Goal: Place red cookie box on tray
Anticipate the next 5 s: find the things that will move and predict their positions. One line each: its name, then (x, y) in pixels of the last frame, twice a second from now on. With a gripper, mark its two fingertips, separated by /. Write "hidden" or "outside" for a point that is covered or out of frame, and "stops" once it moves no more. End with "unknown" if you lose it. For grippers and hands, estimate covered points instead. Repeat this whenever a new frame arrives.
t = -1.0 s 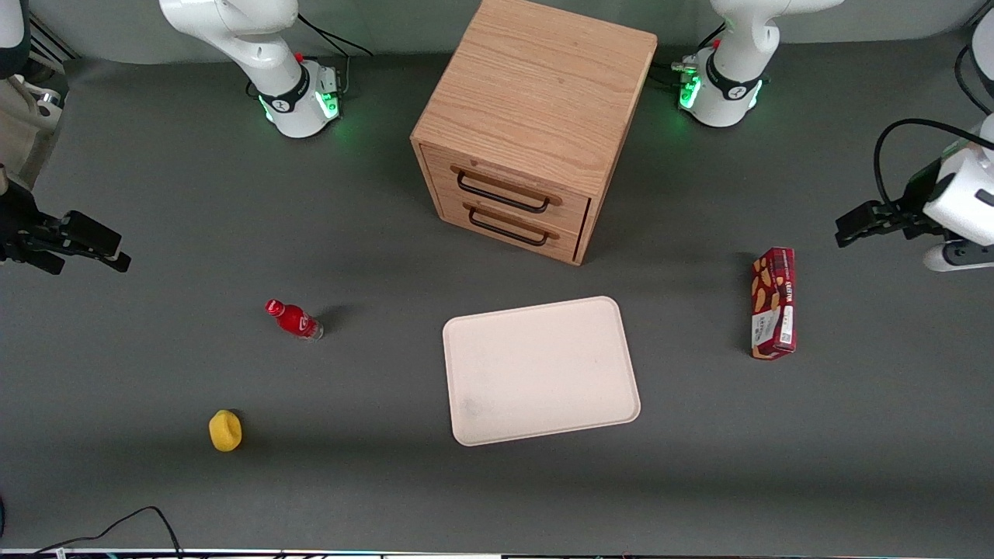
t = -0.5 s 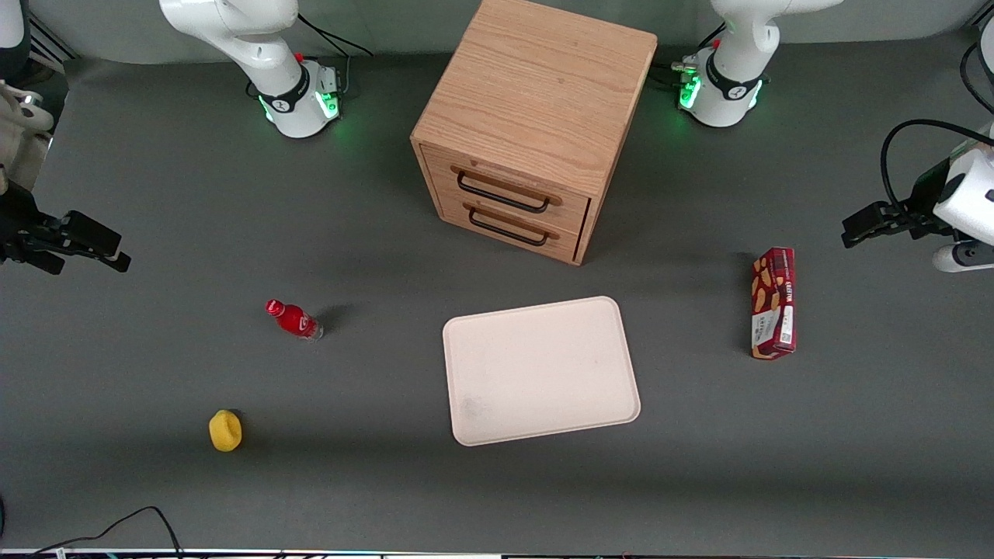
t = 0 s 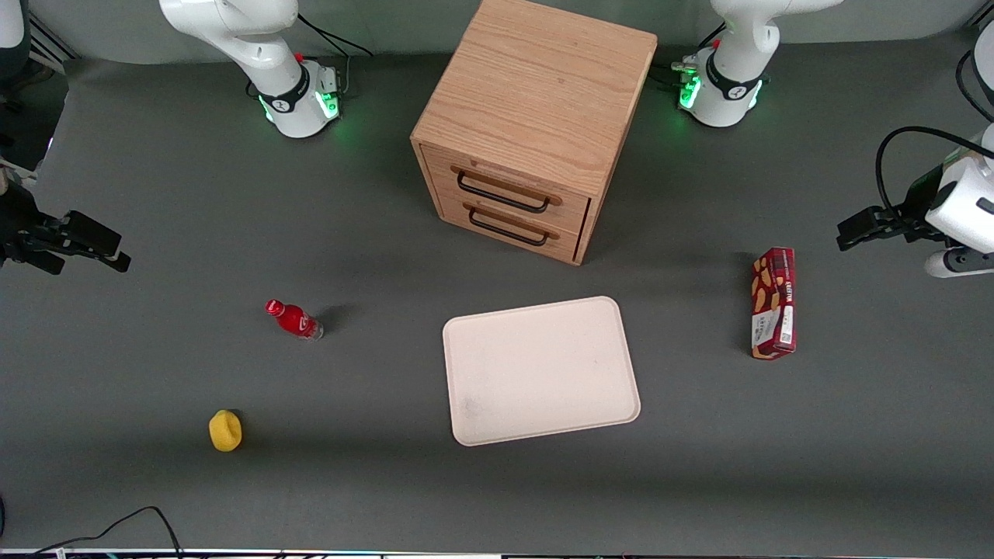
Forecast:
red cookie box: (772, 303) (772, 303) (772, 303) (772, 303) (778, 307) (700, 339) (632, 350) (617, 351) stops
gripper: (842, 245)/(903, 238) (828, 262)/(886, 255) (785, 315)/(834, 313) (776, 307)/(803, 310) (778, 310)/(782, 311) (701, 347)/(705, 347) (630, 358)/(633, 357) (613, 357)/(618, 356) (622, 366)/(660, 357) (760, 317)/(816, 309) (876, 256)/(940, 250)

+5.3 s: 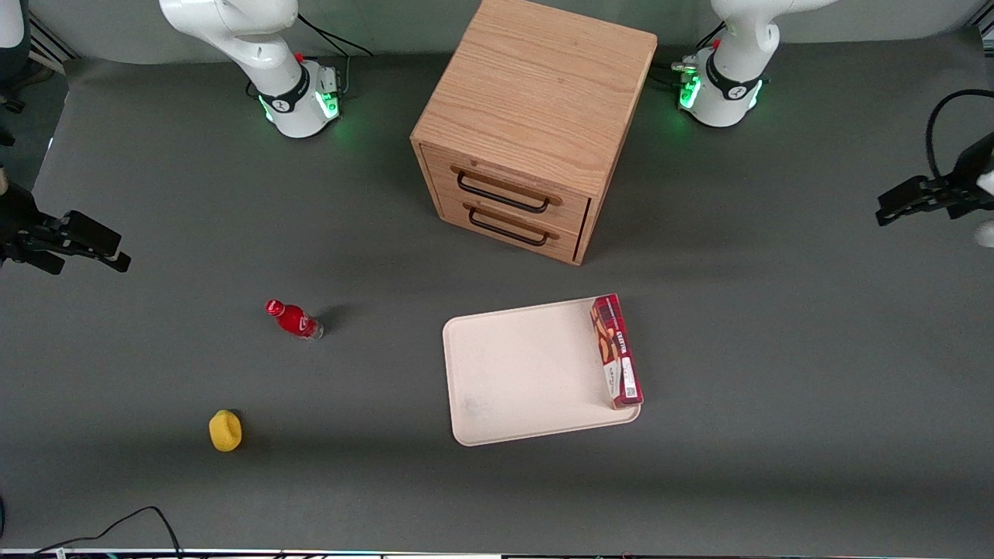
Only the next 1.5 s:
gripper: (880, 222)/(946, 215) (804, 248)/(863, 243) (784, 267)/(843, 261) (825, 258)/(886, 252)

